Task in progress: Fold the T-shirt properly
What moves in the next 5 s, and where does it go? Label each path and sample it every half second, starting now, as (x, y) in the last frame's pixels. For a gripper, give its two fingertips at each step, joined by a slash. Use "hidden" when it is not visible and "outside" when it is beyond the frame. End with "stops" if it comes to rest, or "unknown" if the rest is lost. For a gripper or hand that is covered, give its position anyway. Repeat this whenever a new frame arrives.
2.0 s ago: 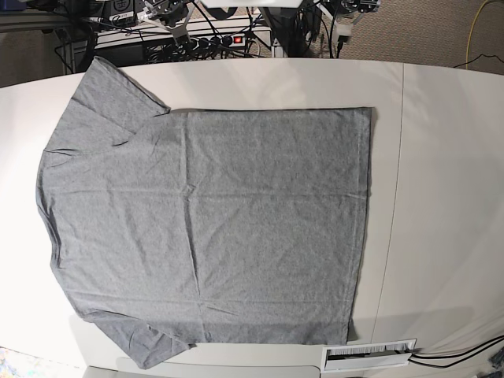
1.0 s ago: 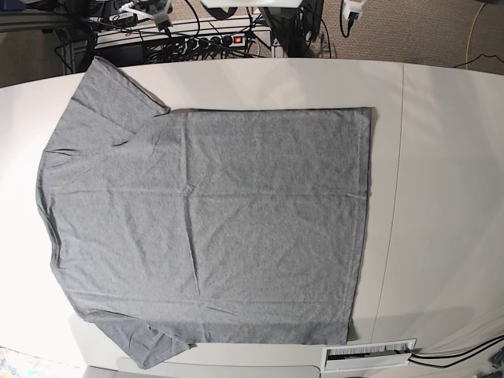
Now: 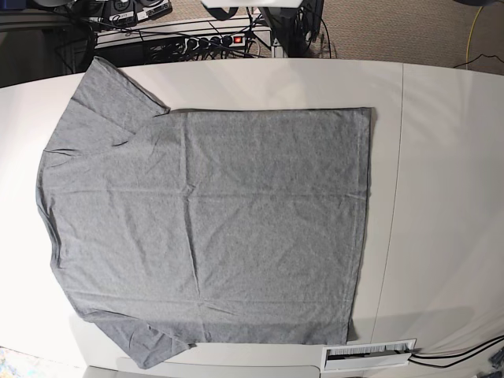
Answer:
grey T-shirt: (201, 218) (201, 218) (201, 218) (201, 218) (200, 218) (202, 220) (214, 219) (225, 211) stops
robot's left gripper: outside (359, 17)/(358, 16) (353, 68)/(352, 68) (347, 105)/(340, 89) (342, 117)/(339, 102) (348, 133)/(347, 128) (374, 120)/(374, 119) (389, 115)/(389, 114) stops
robot's right gripper: outside (99, 23)/(99, 23) (104, 59)/(103, 59) (83, 91)/(83, 91) (79, 92)/(79, 93) (77, 95)/(77, 96) (87, 86)/(87, 87) (134, 31)/(134, 31) (138, 47)/(134, 58) (135, 48)/(128, 63) (135, 62)/(127, 77)

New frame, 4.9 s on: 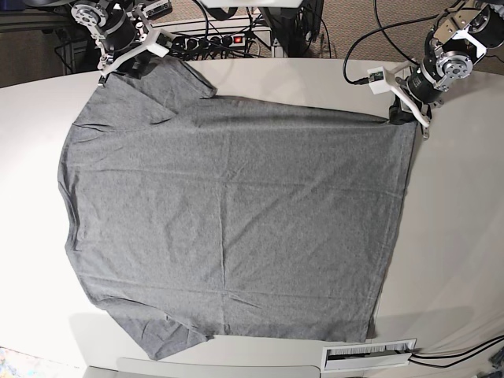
grey T-shirt: (227, 209) (227, 207) (229, 200) (248, 187) (260, 179) (256, 190) (250, 221) stops
robot's left gripper: (390, 115)/(389, 114) (390, 115)/(389, 114) (391, 109)/(391, 108) (410, 88)/(410, 87) (421, 79)/(421, 78) (413, 134)/(413, 133) (416, 187)/(415, 186) (423, 192)/(423, 191) (425, 202)/(425, 201) (432, 210)/(431, 209) (430, 211)/(425, 206)
robot's right gripper: (135, 62)/(127, 77) (132, 64)/(131, 66) (133, 47)/(132, 48) (130, 47)/(130, 48) (119, 59)/(119, 60) (119, 107)/(118, 108) (101, 143)/(100, 144) (89, 166)/(88, 167) (85, 177)/(84, 178) (74, 194)/(74, 194) (69, 196)/(69, 196)

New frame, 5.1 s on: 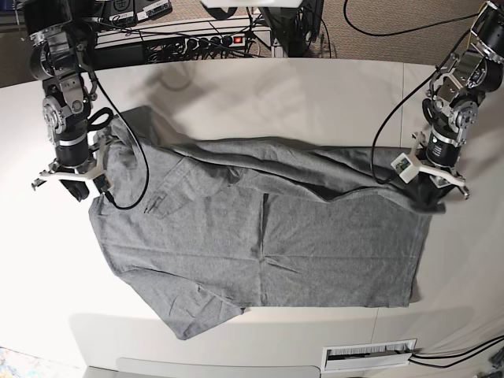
robot's left gripper: (428, 209)/(422, 201) (405, 182)/(403, 178) (398, 176)/(398, 176) (398, 176)/(398, 175) (398, 176)/(397, 176) (397, 176)/(397, 176) stops
robot's right gripper: (75, 192)/(72, 194) (129, 179)/(123, 182) (143, 151)/(134, 157) (140, 144)/(127, 150) (134, 147)/(121, 153) (133, 142)/(120, 147) (119, 159)/(118, 159) (149, 140)/(138, 144) (124, 124)/(108, 128) (134, 130)/(119, 133) (138, 133)/(123, 137)

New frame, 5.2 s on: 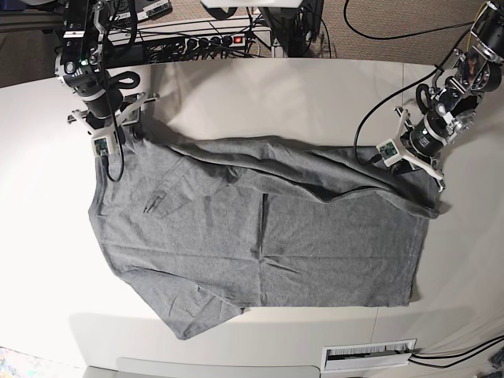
grey T-shirt: (253, 224) (253, 224) (253, 224) (251, 223) (251, 223) (251, 222) (250, 222) (250, 222) (250, 222) (252, 201) (255, 176)
robot's left gripper: (393, 177)/(392, 176) (393, 176)/(392, 176) (391, 174)/(391, 174) (390, 166)/(390, 166) (390, 167)/(389, 166) (384, 177)/(384, 177) (383, 189)/(382, 188) (391, 195)/(391, 194) (392, 176)/(392, 175) (391, 151)/(391, 150) (396, 102)/(396, 101)
robot's right gripper: (140, 130)/(126, 134) (138, 135)/(137, 135) (104, 173)/(102, 174) (86, 177)/(84, 177) (86, 189)/(71, 192) (97, 184)/(96, 185) (136, 181)/(135, 181) (137, 181)/(136, 181) (138, 158)/(138, 158) (141, 144)/(140, 144) (138, 107)/(138, 107)

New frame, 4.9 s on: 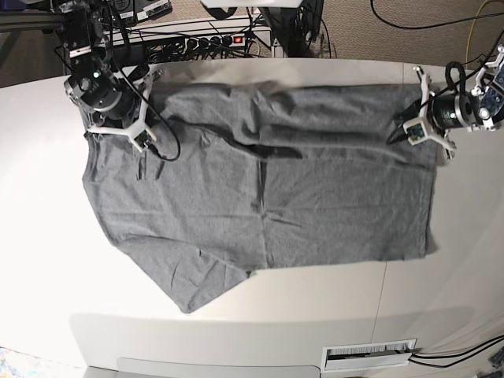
grey T-shirt: (254, 180) (260, 162) (264, 154) (268, 154) stops
robot's left gripper: (394, 112)/(394, 111) (401, 84)/(401, 83) (417, 118)/(417, 117) (437, 190)/(436, 188) (459, 239)/(447, 233) (465, 235)/(453, 231) (436, 227)/(425, 222) (455, 236)/(444, 231) (448, 231)/(436, 228) (430, 226)/(429, 226) (449, 229)/(448, 228)
robot's right gripper: (139, 113)/(138, 113) (128, 100)/(128, 100) (111, 132)/(111, 132) (109, 183)/(108, 183) (129, 209)/(114, 215) (127, 261)/(113, 265) (130, 255)/(117, 258) (144, 254)/(131, 257) (145, 253)/(132, 256) (146, 259)/(133, 262) (142, 244)/(129, 247)

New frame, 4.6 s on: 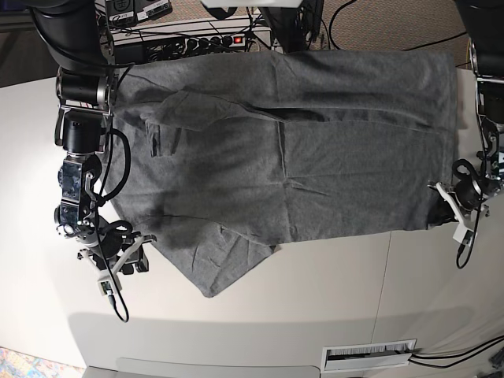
grey T-shirt: (268, 154) (270, 154) (272, 154) (272, 154) (273, 151) (271, 136) (267, 120) (265, 113) (263, 109) stops
robot's left gripper: (431, 226)/(430, 225) (451, 232)/(451, 232) (461, 236)/(460, 235) (460, 237)/(460, 236) (466, 227)/(465, 227) (456, 188)/(455, 188) (459, 142)/(459, 141) (458, 134)/(458, 134) (447, 111)/(443, 110) (454, 122)/(446, 121) (454, 157)/(446, 155)
robot's right gripper: (146, 260)/(133, 263) (143, 238)/(130, 242) (141, 222)/(129, 226) (140, 221)/(138, 222) (134, 232)/(132, 232) (118, 193)/(116, 194) (99, 168)/(97, 169) (97, 156)/(96, 157) (94, 147)/(93, 148) (99, 149)/(90, 153) (100, 158)/(91, 162)

